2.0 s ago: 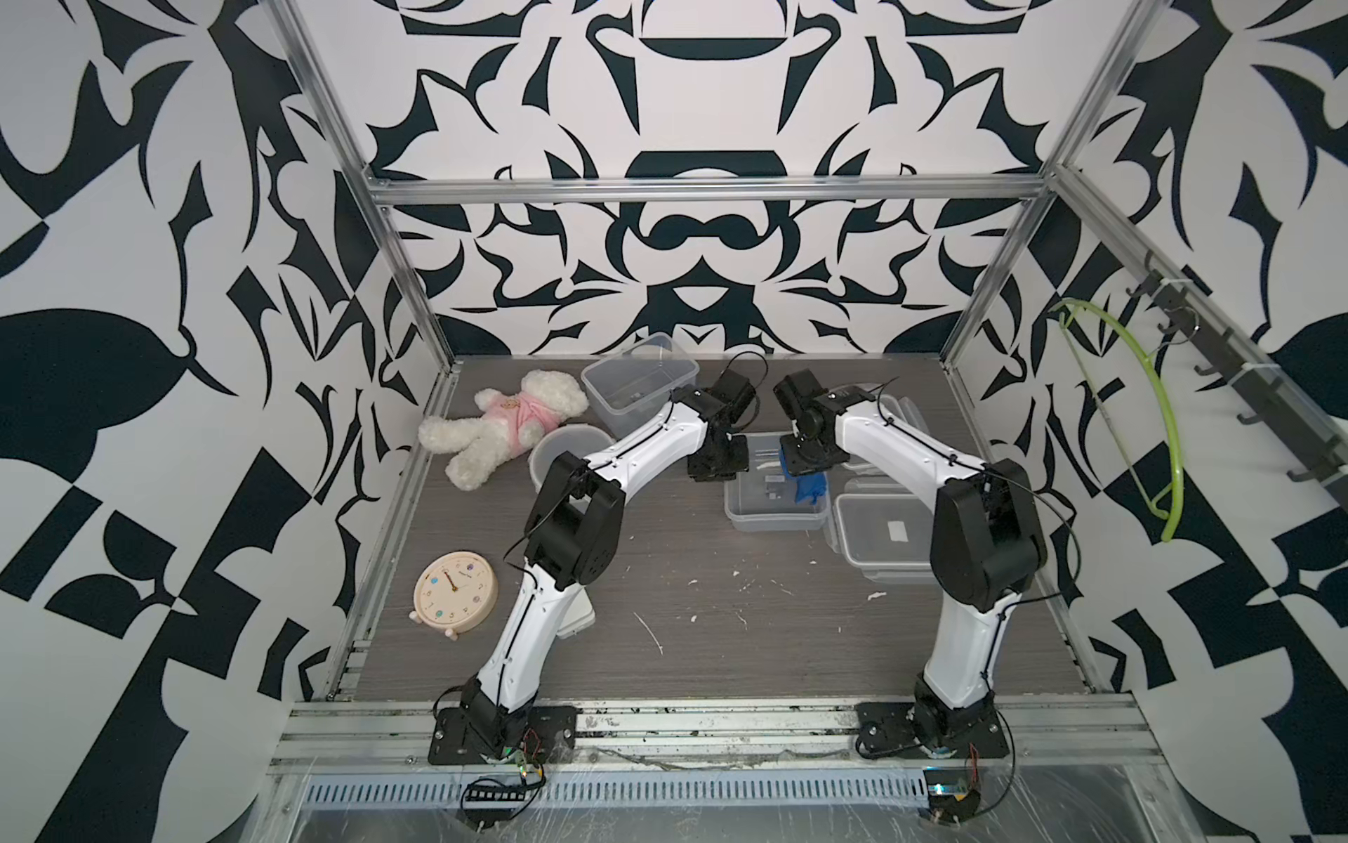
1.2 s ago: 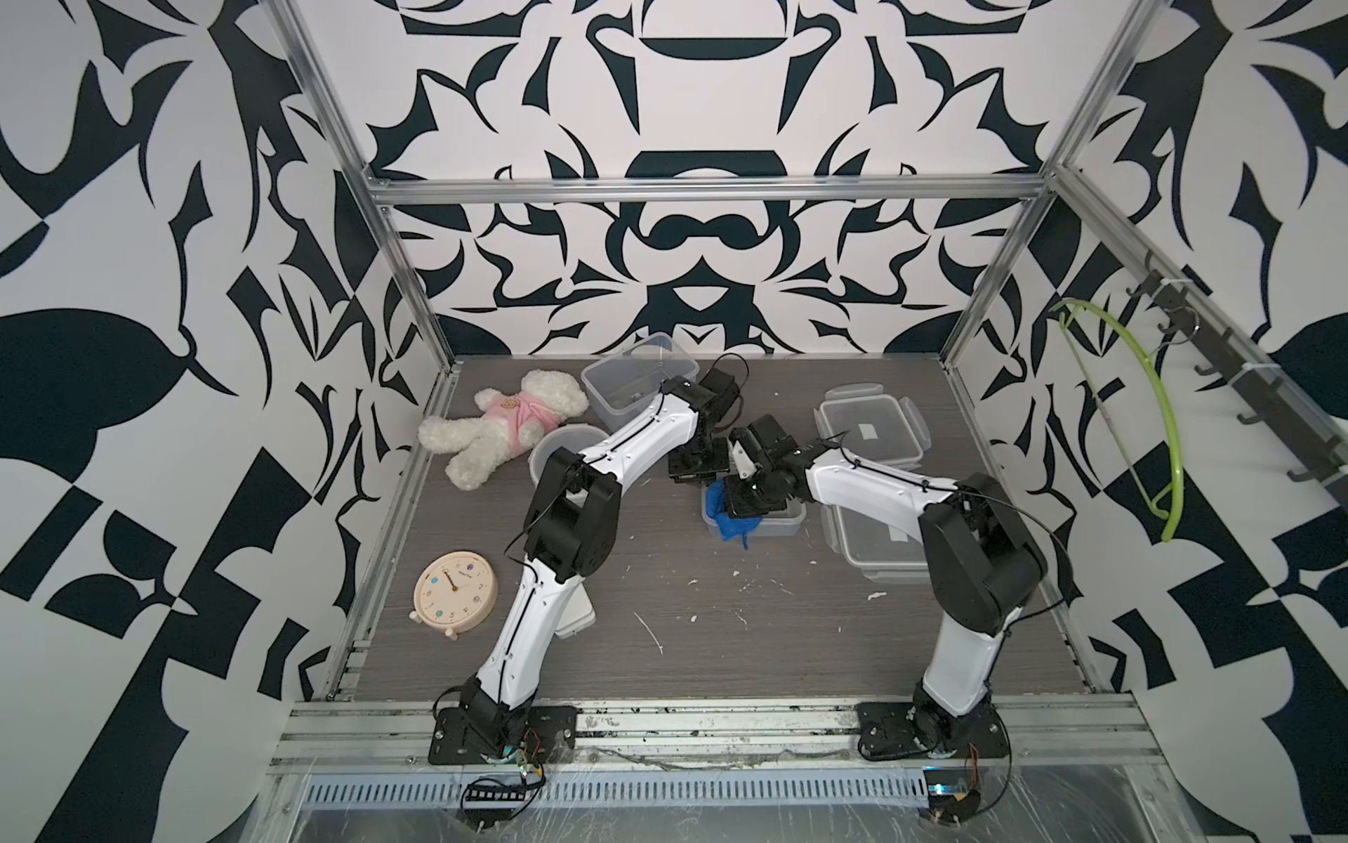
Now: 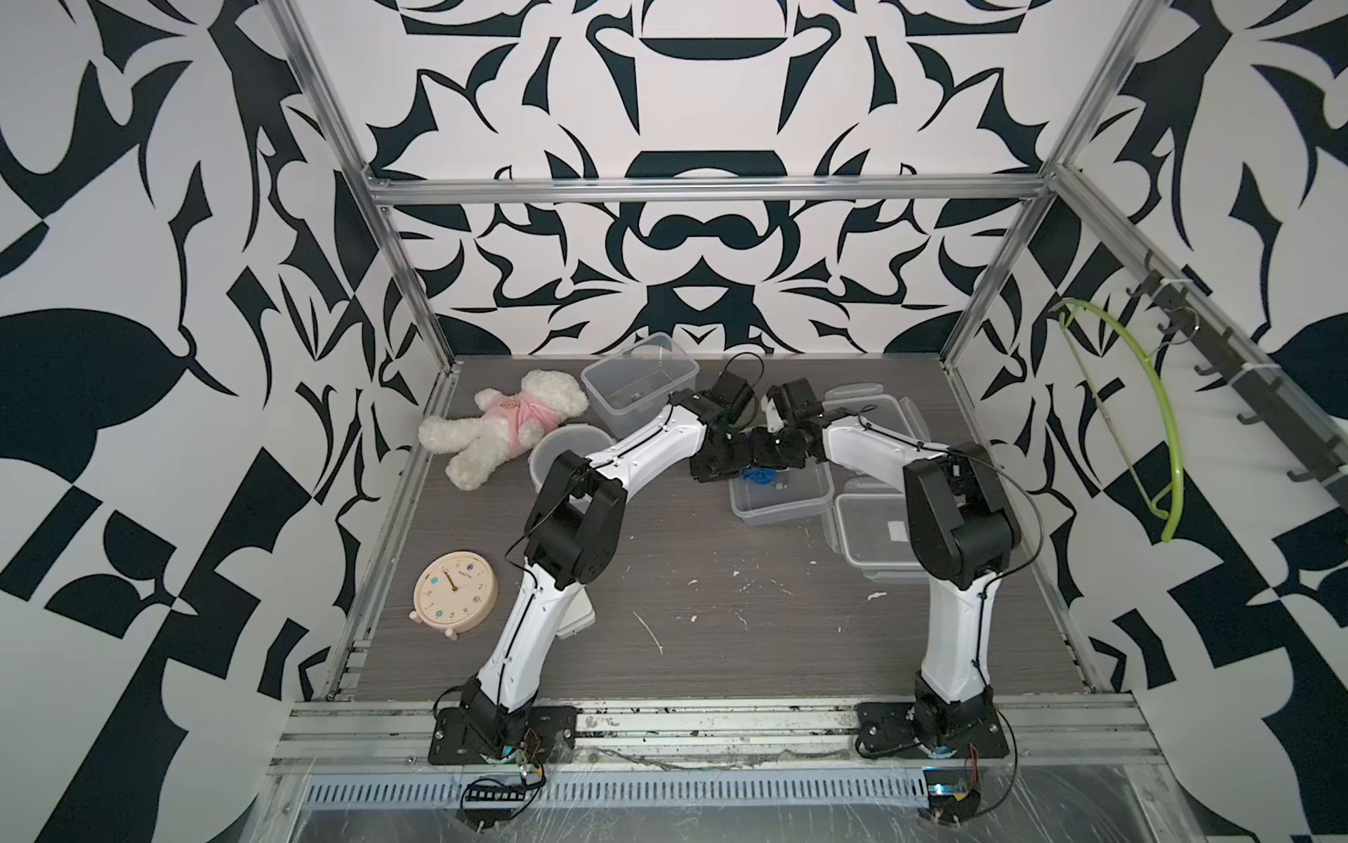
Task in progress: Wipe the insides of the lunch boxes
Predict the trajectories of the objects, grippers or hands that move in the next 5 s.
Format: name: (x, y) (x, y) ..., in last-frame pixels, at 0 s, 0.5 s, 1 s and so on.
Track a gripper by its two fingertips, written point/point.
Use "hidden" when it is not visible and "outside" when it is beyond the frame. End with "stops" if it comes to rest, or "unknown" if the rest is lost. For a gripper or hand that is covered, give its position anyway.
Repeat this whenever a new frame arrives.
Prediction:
blue cloth: (760, 470) (790, 471) (751, 502) (729, 497) (732, 472) (735, 447) (779, 430) (815, 514) (794, 472) (792, 485) (758, 513)
square clear lunch box: (779, 476) (776, 481) (756, 489) stops
robot's left gripper: (730, 478)/(734, 477) (731, 476)/(735, 476) (703, 485)/(707, 484) stops
robot's right gripper: (755, 455)/(759, 455) (810, 459)/(815, 458) (735, 500)/(739, 499) (745, 510)/(749, 508) (766, 461)/(770, 460) (725, 432)/(729, 432) (782, 431)/(787, 431) (810, 510)/(815, 509) (793, 426)/(798, 425) (800, 490)/(805, 489) (768, 519)/(773, 518)

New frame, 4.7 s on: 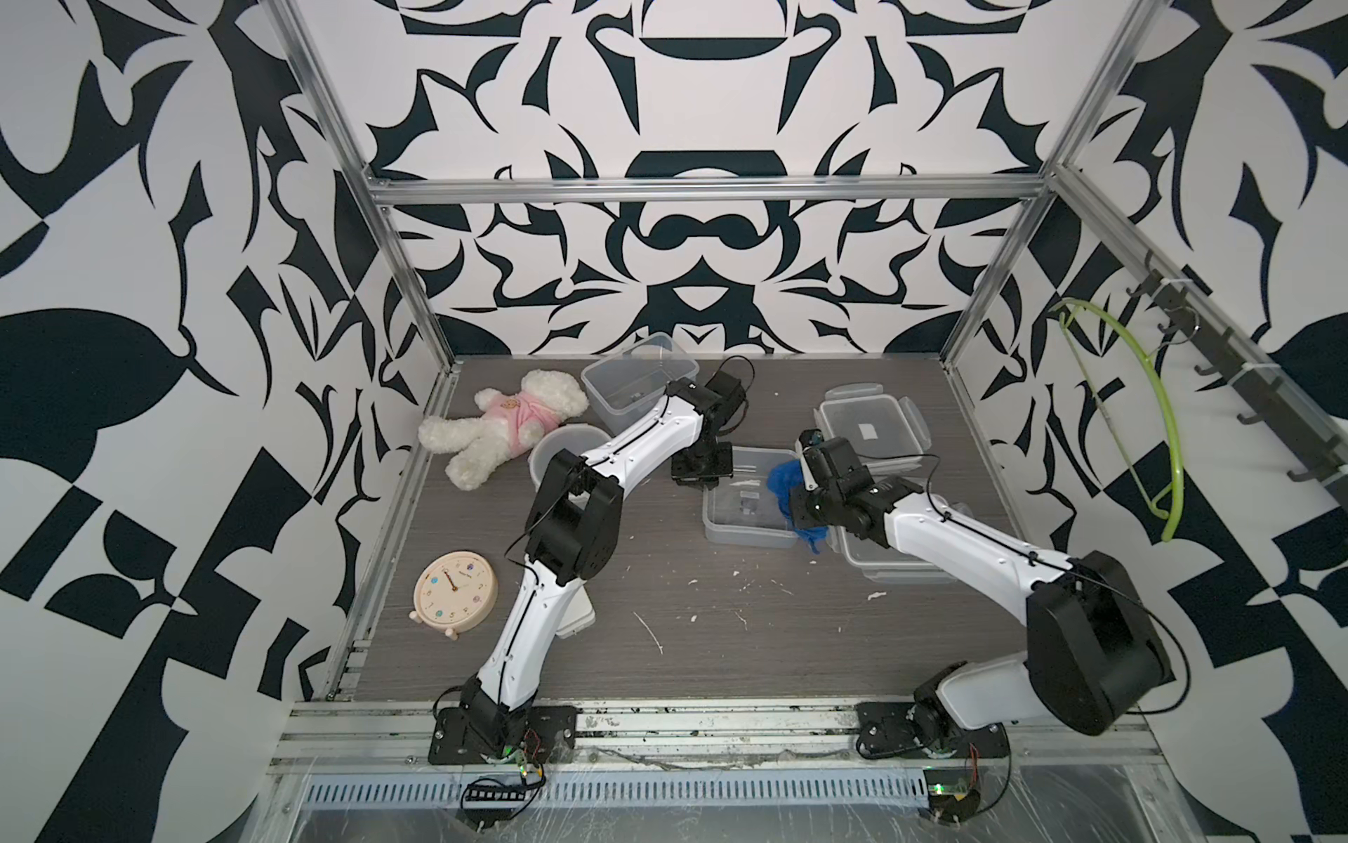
blue cloth: (796, 502) (740, 518) (731, 518) (739, 501) (736, 502) (769, 493) (772, 440) (786, 470) (810, 566) (785, 620) (779, 618)
square clear lunch box: (754, 495) (752, 494) (753, 492) (756, 489) (757, 493) (763, 492) (763, 477) (762, 462) (760, 451) stops
robot's left gripper: (704, 486)/(708, 486) (701, 487)/(705, 487) (694, 486)/(697, 486) (707, 485)/(711, 484) (702, 484)/(706, 484) (709, 488)/(713, 487) (704, 474)/(707, 473) (709, 454)/(715, 452) (714, 443)/(733, 436) (696, 435)/(717, 427) (693, 457)/(714, 451)
robot's right gripper: (796, 503)/(801, 503) (742, 517)/(746, 516) (707, 510)/(711, 509) (753, 477)/(757, 477) (718, 495)/(722, 494) (778, 510)/(782, 509) (760, 451)/(764, 451) (805, 404)/(810, 404) (809, 575)/(814, 574) (753, 624)/(803, 603) (767, 609)/(814, 588)

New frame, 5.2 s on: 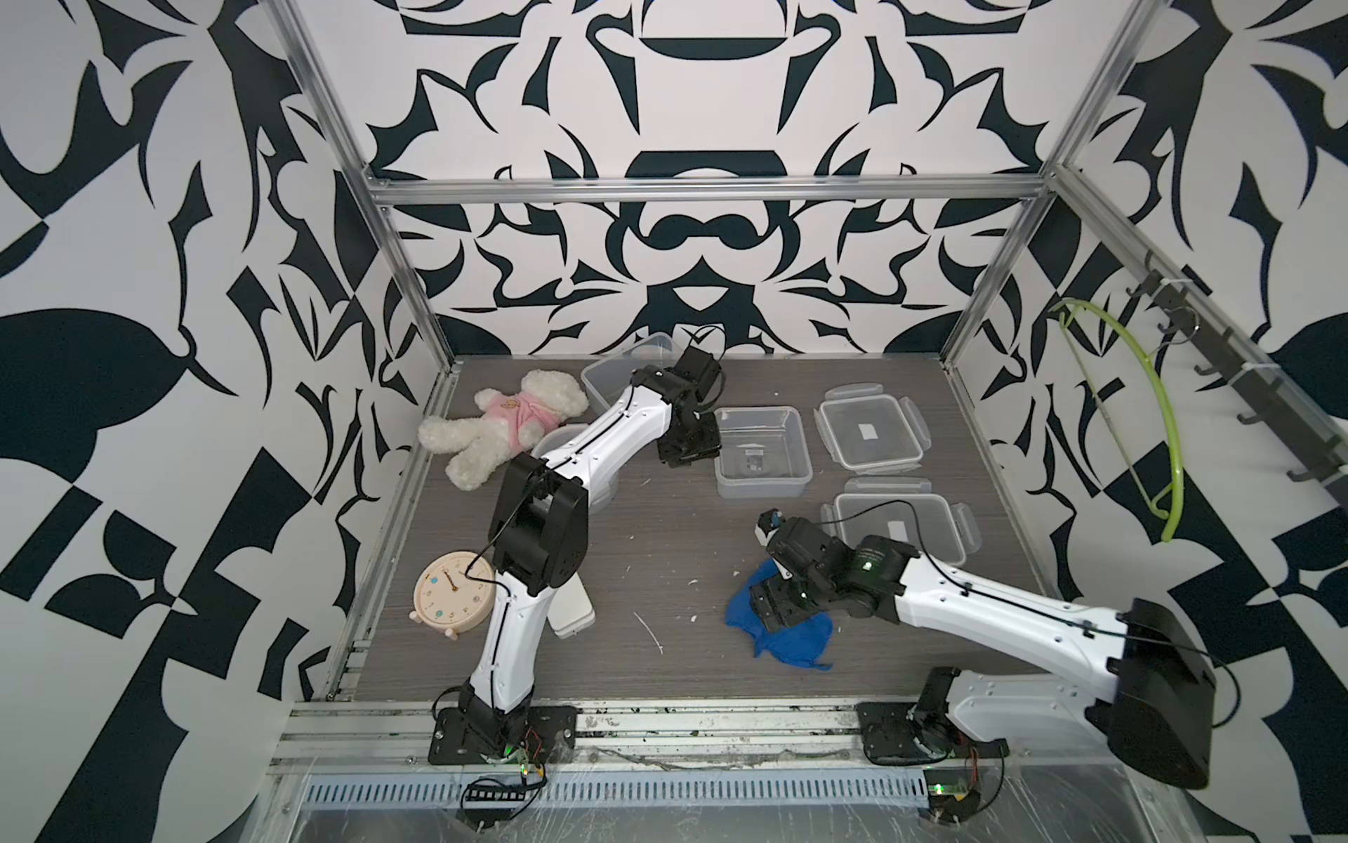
square clear lunch box: (760, 451) (760, 451) (760, 451) (760, 451) (760, 451) (757, 435) (759, 420) (764, 404) (768, 389) stops
round clear lunch box: (575, 468) (575, 468) (575, 468) (575, 468) (575, 468) (575, 468) (575, 468) (575, 468) (575, 468) (587, 466) (615, 462)
robot's left gripper: (690, 460)/(711, 455) (716, 508)/(733, 505) (775, 604)/(783, 602) (782, 618)/(787, 617) (748, 530)/(766, 523) (665, 501)/(681, 489) (599, 494)/(620, 478) (511, 500)/(537, 474) (526, 494)/(545, 467) (536, 479)/(552, 455) (570, 468)/(587, 447)
robot's right gripper: (754, 606)/(800, 583) (774, 636)/(822, 611) (777, 634)/(825, 616) (804, 605)/(857, 594) (807, 531)/(810, 531) (732, 498)/(734, 498) (766, 425)/(768, 425) (657, 446)/(682, 441) (615, 450)/(640, 448) (600, 438)/(620, 439) (633, 444)/(649, 446)

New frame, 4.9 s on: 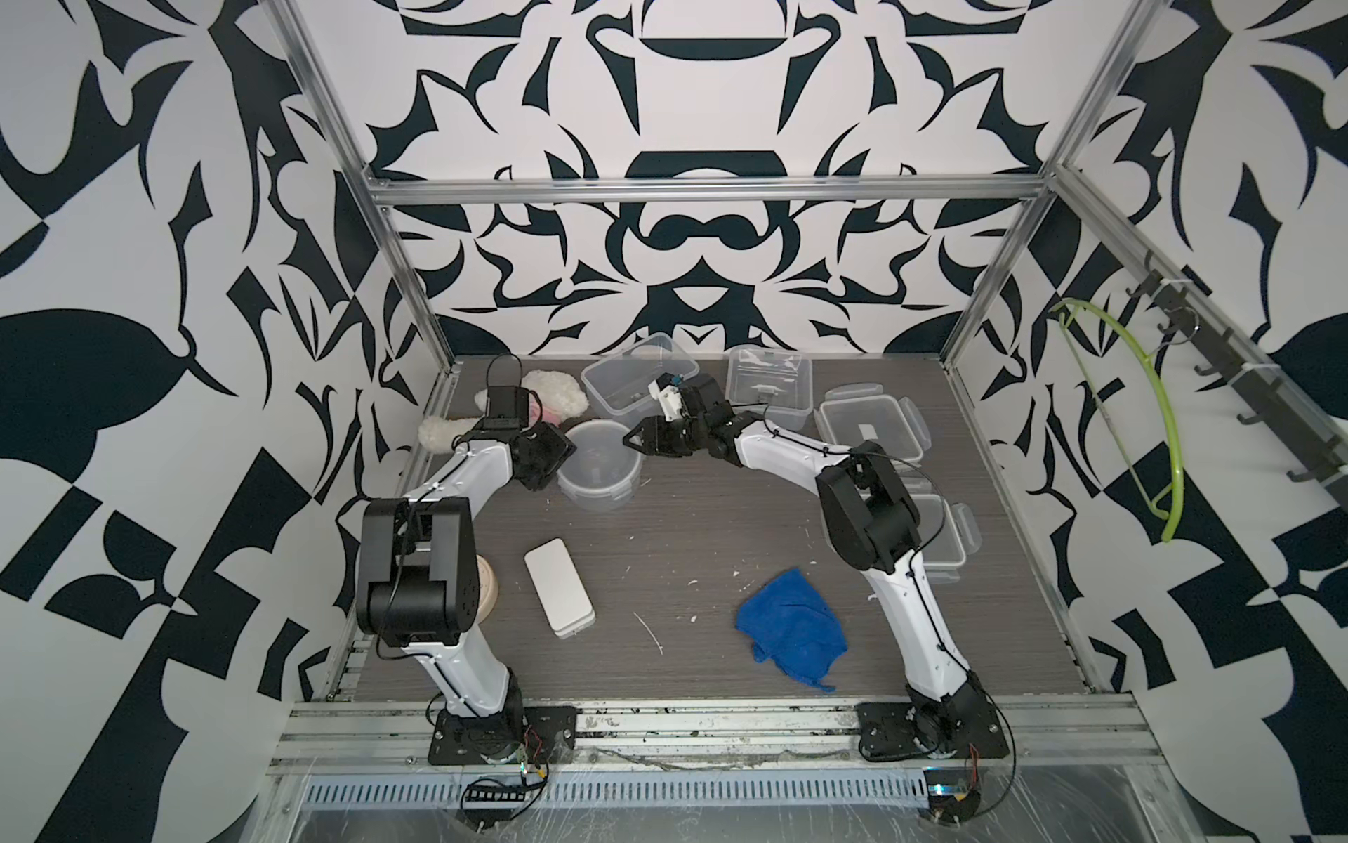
round clear lunch box: (598, 464) (680, 455) (701, 451) stops
robot's left gripper: (559, 469)/(577, 448) (640, 448)/(660, 431) (658, 436)/(682, 419) (645, 413)/(674, 397) (700, 458)/(726, 444) (699, 447)/(724, 433) (701, 437)/(724, 422) (700, 431)/(722, 416) (686, 434)/(712, 420) (626, 416)/(654, 402) (648, 440)/(675, 427)
robot's right gripper: (621, 443)/(638, 445) (706, 445)/(723, 450) (730, 434)/(752, 441) (771, 436)/(791, 445) (755, 449)/(763, 462) (750, 441)/(752, 453) (740, 448)/(740, 457) (740, 451)/(740, 452) (749, 442)/(762, 447) (746, 448)/(748, 448) (742, 430)/(744, 430)

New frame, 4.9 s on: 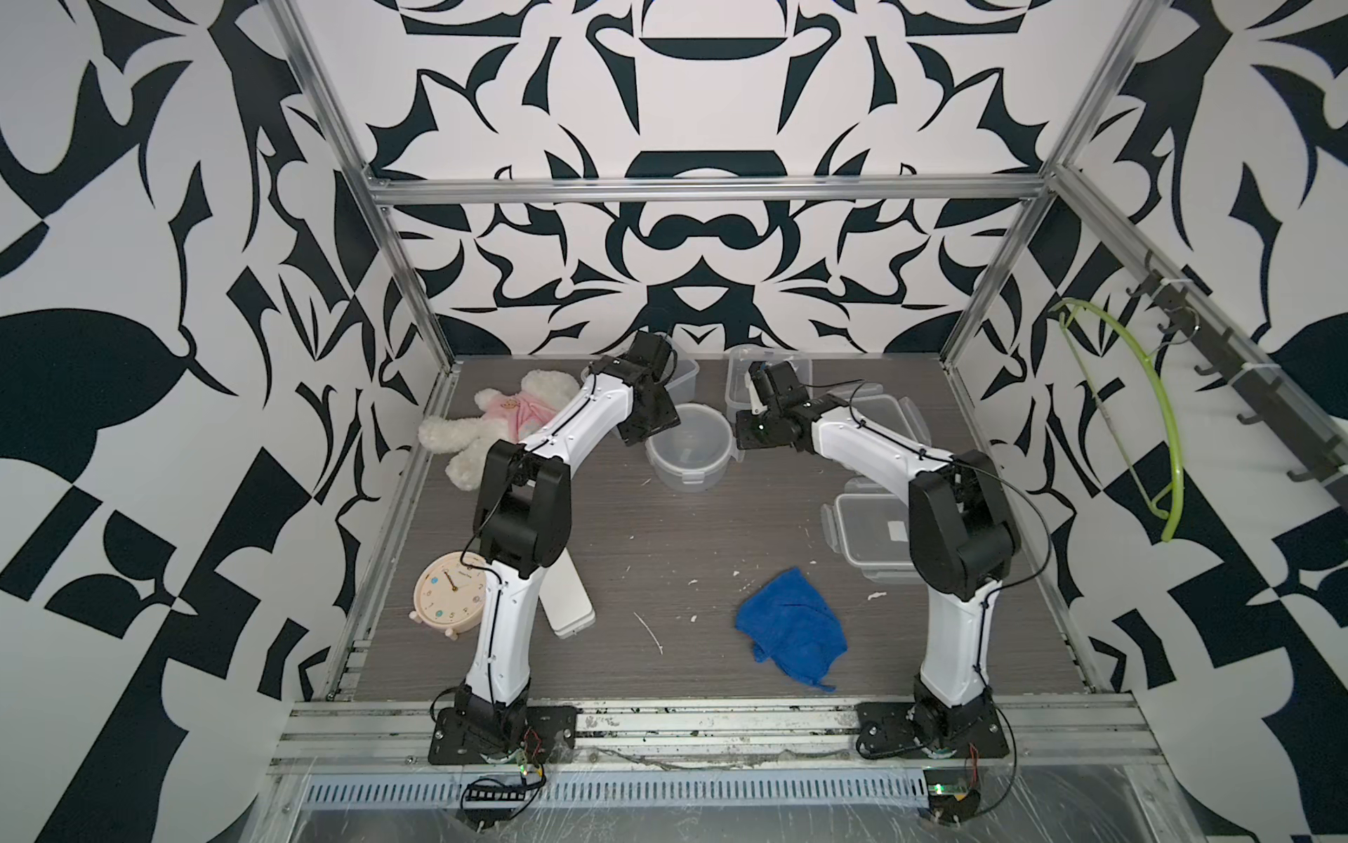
robot's left gripper: (642, 435)/(669, 423) (667, 468)/(696, 456) (686, 494)/(716, 481) (689, 420)/(719, 407) (699, 435)/(725, 423) (704, 432)/(729, 420) (708, 432)/(732, 419) (709, 432)/(732, 419) (711, 431)/(734, 417) (705, 431)/(730, 418) (635, 425)/(665, 413)
robot's right gripper: (746, 431)/(748, 431) (743, 431)/(746, 431) (719, 408)/(732, 406) (760, 453)/(786, 457) (752, 460)/(764, 472) (745, 464)/(752, 476) (736, 465)/(740, 474) (737, 465)/(740, 473) (746, 472)/(747, 473) (766, 473)/(772, 474) (744, 430)/(747, 430)

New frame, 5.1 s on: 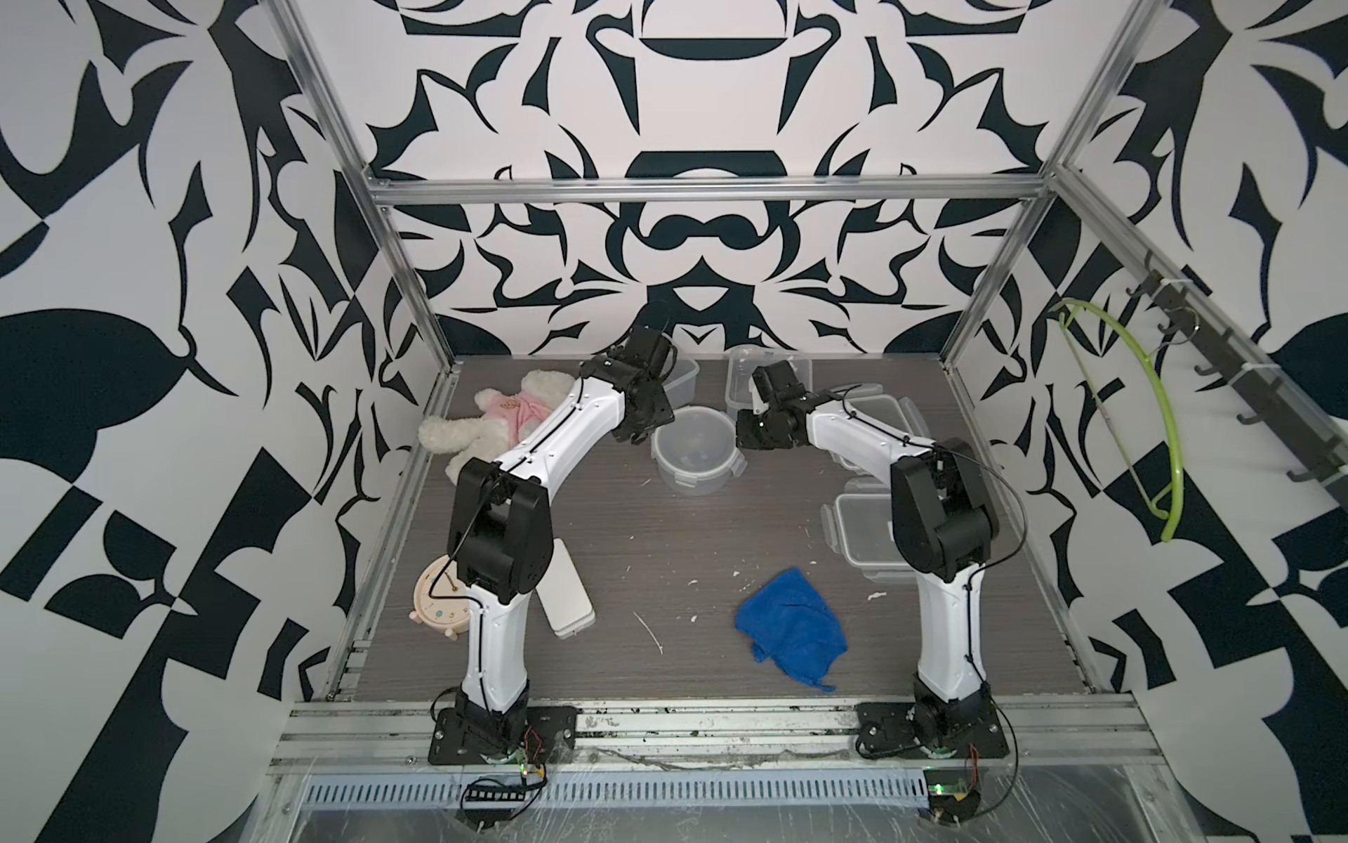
round clear lunch box: (695, 449) (697, 449) (711, 470) (721, 480) (721, 478) (710, 477) (698, 475) stops
robot's left gripper: (632, 427)/(661, 415) (651, 438)/(678, 427) (669, 490)/(697, 478) (699, 514)/(729, 502) (703, 487)/(737, 473) (694, 475)/(727, 461) (691, 479)/(723, 465) (680, 468)/(709, 453) (688, 461)/(715, 447) (694, 458)/(720, 443) (700, 456)/(725, 441)
robot's right gripper: (742, 436)/(744, 436) (735, 433)/(738, 433) (731, 430)/(733, 430) (698, 423)/(703, 423) (762, 409)/(772, 409) (770, 462)/(775, 462) (752, 426)/(768, 428) (748, 463)/(764, 475) (734, 466)/(742, 481) stops

